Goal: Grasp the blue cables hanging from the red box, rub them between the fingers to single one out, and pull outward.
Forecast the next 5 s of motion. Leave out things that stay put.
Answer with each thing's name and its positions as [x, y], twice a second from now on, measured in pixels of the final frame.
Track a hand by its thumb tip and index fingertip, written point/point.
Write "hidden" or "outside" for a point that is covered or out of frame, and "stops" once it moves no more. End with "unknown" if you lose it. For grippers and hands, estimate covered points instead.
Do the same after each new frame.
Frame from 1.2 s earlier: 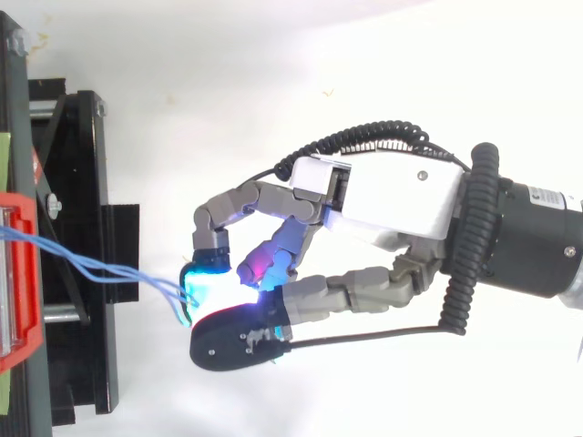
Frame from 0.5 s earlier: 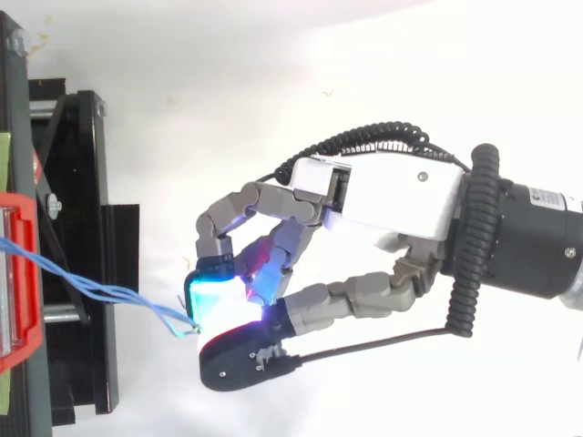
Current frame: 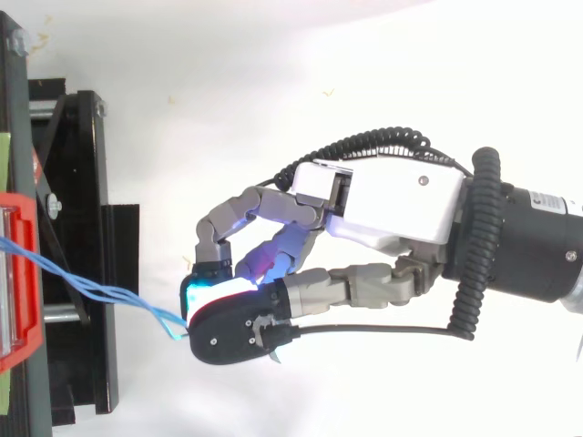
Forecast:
twisted blue cables: [91, 288] [101, 294] [100, 287] [98, 273] [100, 273] [99, 275] [98, 277] [106, 269] [121, 251] [123, 249] [125, 236]
robot hand: [199, 330]/[202, 320] [219, 371]/[207, 328] [214, 355]/[202, 325] [207, 342]/[198, 322] [208, 346]/[202, 325] [207, 341]/[204, 324] [207, 339]/[209, 323] [218, 321]/[214, 305] [261, 280]/[260, 261] [264, 274]/[267, 247] [265, 251]/[273, 217]

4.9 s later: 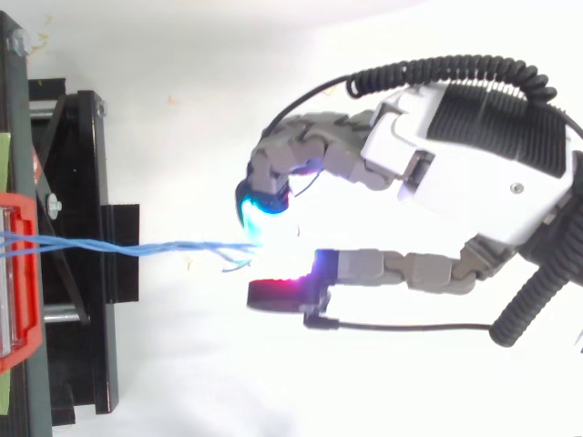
twisted blue cables: [122, 249] [134, 200] [130, 210] [126, 219] [126, 229] [123, 244] [120, 261] [118, 270] stops
robot hand: [257, 277]/[262, 242] [287, 182]/[302, 150] [276, 225]/[281, 194] [268, 254]/[266, 224] [265, 268]/[266, 236] [255, 305]/[253, 274] [244, 348]/[237, 319] [237, 373]/[228, 346] stops

